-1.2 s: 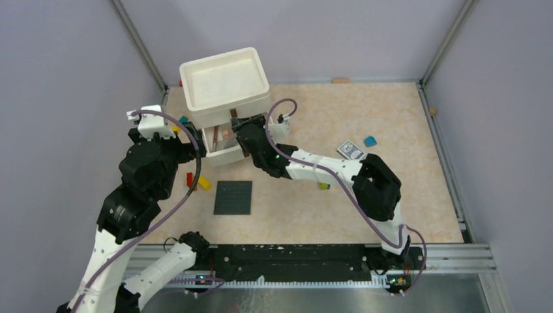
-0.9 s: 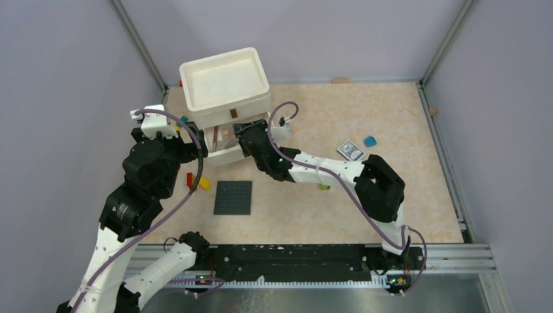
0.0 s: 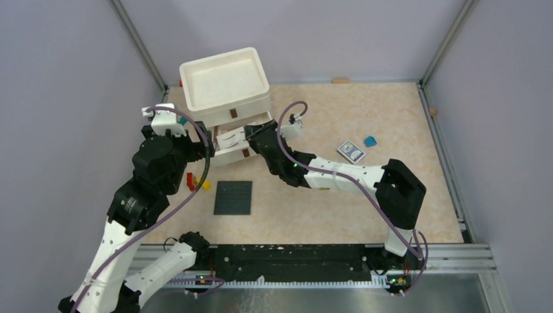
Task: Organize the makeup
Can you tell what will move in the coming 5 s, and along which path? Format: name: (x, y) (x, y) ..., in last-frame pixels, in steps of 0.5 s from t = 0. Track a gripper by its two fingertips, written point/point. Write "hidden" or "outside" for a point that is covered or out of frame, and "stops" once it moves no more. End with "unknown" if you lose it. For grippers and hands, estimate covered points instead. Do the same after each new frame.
white drawer organizer with tray top: (226, 99) (226, 99) (226, 99) (226, 99) (226, 99) (224, 96) (221, 92) (218, 88) (219, 89) stops
white drawer with brown handle: (238, 139) (238, 139) (238, 139) (238, 139) (238, 139) (236, 134) (235, 127) (234, 125) (229, 121) stops
white false eyelash card: (237, 137) (238, 136) (239, 136) (239, 136) (239, 136) (237, 132) (236, 126) (234, 124) hidden hidden hidden
robot's left gripper: (179, 133)/(210, 131) (196, 123)/(226, 123) (175, 115)/(201, 105) (177, 110)/(197, 98) (187, 98)/(191, 95) stops
robot's right gripper: (246, 127)/(249, 130) (251, 145)/(258, 145) (255, 156)/(261, 156) (257, 160)/(263, 160) (249, 160)/(255, 159) (238, 150)/(244, 148) (233, 148)/(239, 146) (243, 140)/(248, 138) (252, 116)/(257, 114) (238, 109)/(243, 107) (246, 118)/(251, 117)

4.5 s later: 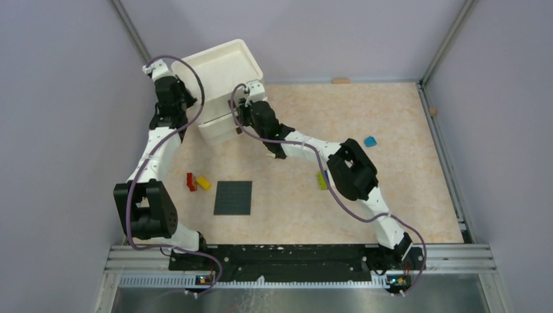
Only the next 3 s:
robot's left gripper: (185, 94)/(190, 92) (187, 94)/(191, 92) (186, 94)/(191, 92) (188, 96)/(192, 94) (176, 103)/(201, 93) (186, 156)/(211, 150) (187, 153)/(212, 147)
robot's right gripper: (238, 109)/(243, 107) (246, 118)/(251, 117) (234, 118)/(239, 117) (256, 133)/(261, 131) (286, 140)/(301, 135) (319, 159)/(343, 158) (342, 139)/(366, 144)

